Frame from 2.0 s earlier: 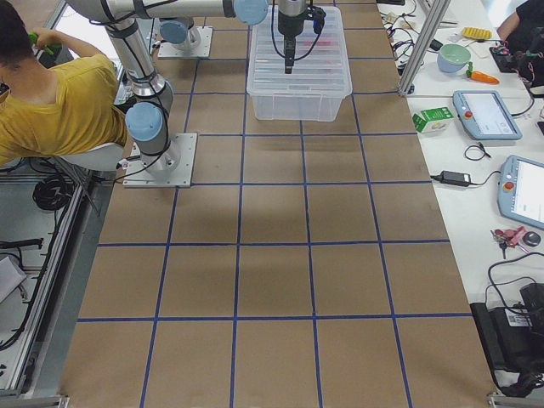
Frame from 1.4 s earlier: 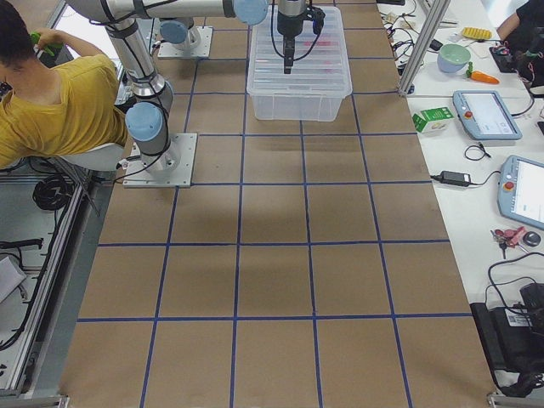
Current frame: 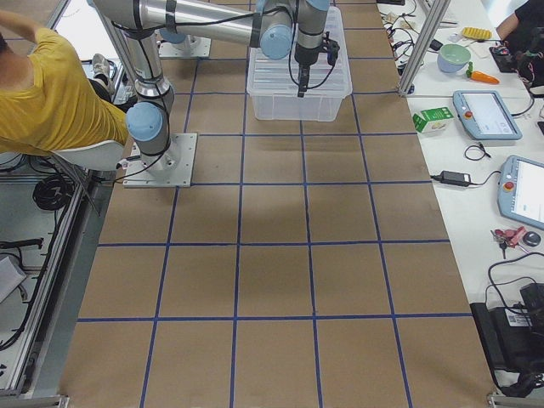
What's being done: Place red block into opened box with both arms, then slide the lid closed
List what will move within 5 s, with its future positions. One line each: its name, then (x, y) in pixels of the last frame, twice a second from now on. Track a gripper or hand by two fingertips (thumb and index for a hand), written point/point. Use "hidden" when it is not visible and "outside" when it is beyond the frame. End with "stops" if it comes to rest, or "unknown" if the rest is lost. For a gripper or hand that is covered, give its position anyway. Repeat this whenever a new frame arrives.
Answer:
clear plastic box lid: (299, 49) (299, 49) (299, 49) (299, 50) (299, 52) (299, 55) (299, 60) (299, 65) (300, 70) (300, 74) (300, 77)
person's right hand: outside outside (5, 43)/(3, 33) (5, 29)/(3, 17) (18, 23)/(16, 12) (39, 25)/(37, 15) (46, 27)/(44, 17) (47, 28)/(46, 19) (50, 27)/(49, 17) (54, 24)/(52, 14) (34, 29)/(32, 21)
robot's right gripper: (301, 79)/(300, 96) (301, 85)/(301, 103) (301, 88)/(300, 105) (302, 90)/(301, 108) (303, 94)/(303, 112) (305, 98)/(304, 116) (308, 106)/(306, 124) (309, 111)/(307, 129) (310, 117)/(307, 136) (310, 123)/(308, 143) (310, 127)/(308, 147)

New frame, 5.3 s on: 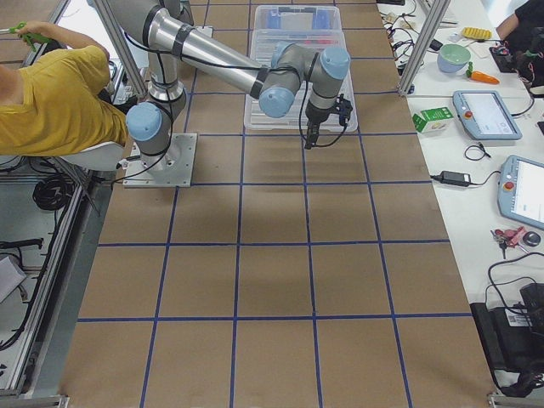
person's right hand: (19, 34)/(16, 26) outside outside outside outside outside outside outside outside (3, 31)/(4, 23) (24, 38)/(23, 31)
robot's left gripper: outside outside outside outside outside (300, 2)/(295, 8) (300, 12)/(296, 17) (299, 17)/(297, 19) (302, 1)/(301, 3) outside outside
robot's right gripper: (310, 128)/(308, 148) (310, 127)/(308, 147) (309, 110)/(307, 130) (304, 87)/(301, 106) (300, 72)/(298, 90) (297, 69)/(296, 87) (295, 66)/(294, 84) stops

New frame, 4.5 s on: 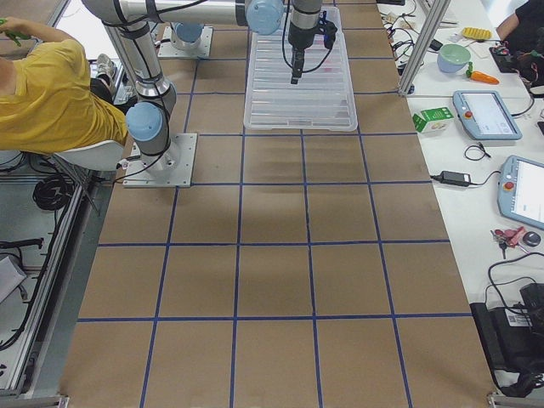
person's right hand: (2, 31)/(3, 22) (22, 38)/(21, 31) (44, 49)/(44, 43) (67, 63)/(68, 58) (90, 77)/(92, 73) (95, 81)/(99, 77) (84, 77)/(90, 71) (78, 75)/(84, 68) (79, 76)/(85, 70) (71, 62)/(73, 53) (57, 38)/(54, 25)
robot's left gripper: outside outside (296, 14)/(296, 18) (293, 27)/(292, 30) (290, 35)/(290, 39) (287, 39)/(287, 42) (286, 40)/(286, 44) (288, 35)/(288, 43) (296, 9)/(297, 19) outside outside
robot's right gripper: (294, 65)/(294, 83) (293, 66)/(293, 83) (292, 66)/(292, 84) (293, 67)/(292, 84) (293, 67)/(292, 85) (293, 67)/(293, 85) (292, 68)/(292, 86) (292, 69)/(291, 87) (292, 69)/(291, 87) (292, 69)/(292, 87) (295, 84)/(295, 100)

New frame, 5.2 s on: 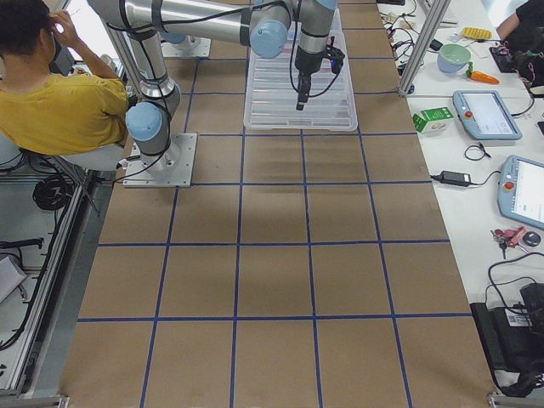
clear plastic box lid: (300, 78) (300, 78) (300, 78) (299, 76) (300, 73) (300, 65) (299, 57) (298, 51) stops
robot's right gripper: (300, 94)/(300, 110) (306, 123)/(306, 141) (303, 134)/(303, 152) (297, 136)/(297, 154) (298, 129)/(298, 148) (299, 117)/(298, 135) (298, 106)/(296, 123) (296, 99)/(295, 116) (296, 98)/(295, 115) (296, 98)/(295, 114) (303, 89)/(302, 106)

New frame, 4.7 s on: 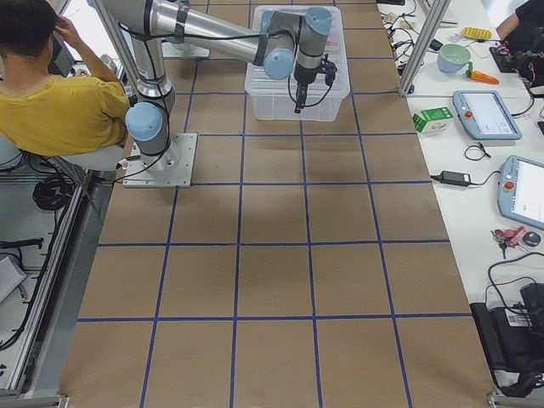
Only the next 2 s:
robot's right gripper: (298, 95)/(297, 112) (306, 83)/(304, 100) (298, 71)/(295, 88) (292, 64)/(288, 81) (289, 63)/(286, 80)

